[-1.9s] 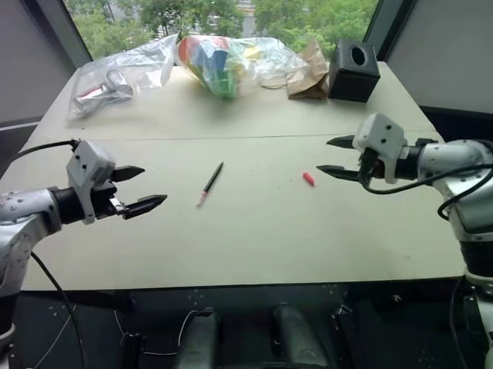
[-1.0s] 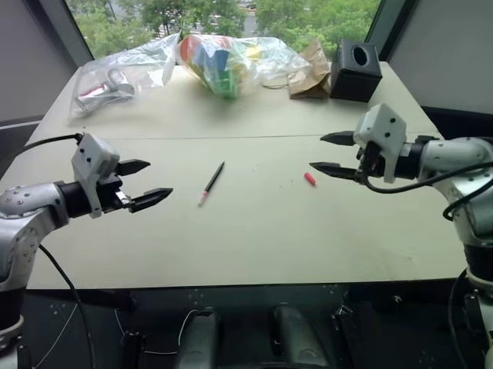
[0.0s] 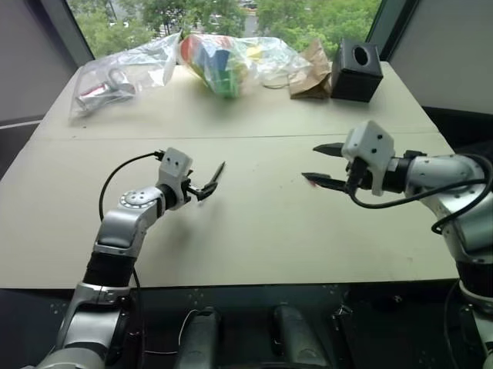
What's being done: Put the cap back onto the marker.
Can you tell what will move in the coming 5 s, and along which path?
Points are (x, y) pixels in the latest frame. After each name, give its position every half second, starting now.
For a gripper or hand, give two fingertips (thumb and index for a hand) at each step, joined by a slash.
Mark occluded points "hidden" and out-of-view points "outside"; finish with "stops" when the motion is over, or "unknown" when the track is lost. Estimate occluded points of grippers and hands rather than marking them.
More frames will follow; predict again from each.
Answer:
black marker with pink end: (211, 184) (211, 184) (210, 183) (202, 182) (197, 179) (193, 176) (189, 172) (191, 172) (204, 183) (215, 188) (219, 189)
red marker cap: (310, 179) (310, 179) (310, 179) (310, 179) (310, 179) (310, 179) (310, 179) (308, 180) (300, 179) (276, 186) (270, 187)
left gripper: (193, 171)/(218, 183) (196, 173)/(221, 182) (207, 177)/(216, 180) (203, 179)/(206, 181) (198, 176)/(201, 179) (194, 173)/(197, 177) (190, 170)/(193, 175) (192, 171)/(195, 175) (206, 181)/(208, 186) (216, 185)/(217, 191) (220, 186)/(221, 192)
right gripper: (312, 149)/(301, 174) (313, 150)/(301, 174) (313, 149)/(301, 173) (317, 146)/(302, 168) (318, 153)/(302, 170) (318, 162)/(302, 175) (317, 171)/(301, 179) (311, 176)/(303, 181) (301, 174)/(297, 180) (274, 182)/(272, 189) (267, 183)/(265, 191)

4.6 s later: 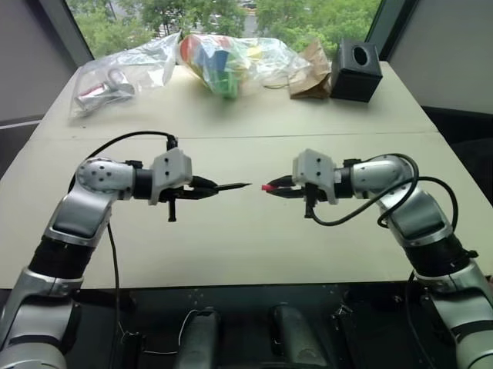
black marker with pink end: (217, 188) (220, 189) (222, 189) (225, 190) (229, 191) (229, 191) (229, 191) stops
left gripper: (218, 185)/(219, 191) (220, 186)/(221, 192) (222, 186)/(223, 193) (225, 187)/(226, 193) (227, 188)/(228, 194) (228, 188)/(229, 194) stops

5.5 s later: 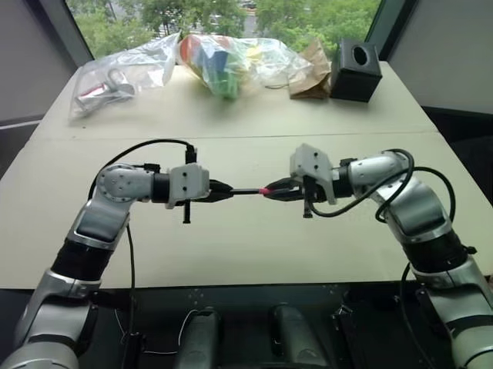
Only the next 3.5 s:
black marker with pink end: (234, 192) (235, 192) (232, 194) (228, 193) (227, 191) (228, 188) (213, 199) (165, 190)
red marker cap: (267, 191) (268, 194) (264, 198) (259, 194) (257, 192) (258, 188) (243, 198) (183, 170)
left gripper: (233, 188)/(233, 195) (235, 188)/(235, 195) (233, 190)/(232, 197) (229, 189)/(229, 196) (228, 187)/(228, 194) (230, 184)/(230, 191) (213, 195)/(214, 202) (164, 189)/(168, 193)
right gripper: (264, 188)/(263, 195) (267, 190)/(265, 198) (262, 194)/(261, 201) (256, 189)/(255, 198) (255, 187)/(254, 195) (256, 184)/(254, 192) (260, 177)/(263, 213) (270, 162)/(263, 197)
human hand on the left: outside outside outside (465, 116)/(476, 121) (401, 95)/(419, 106) (390, 91)/(412, 105) (391, 91)/(412, 105) (394, 92)/(414, 105)

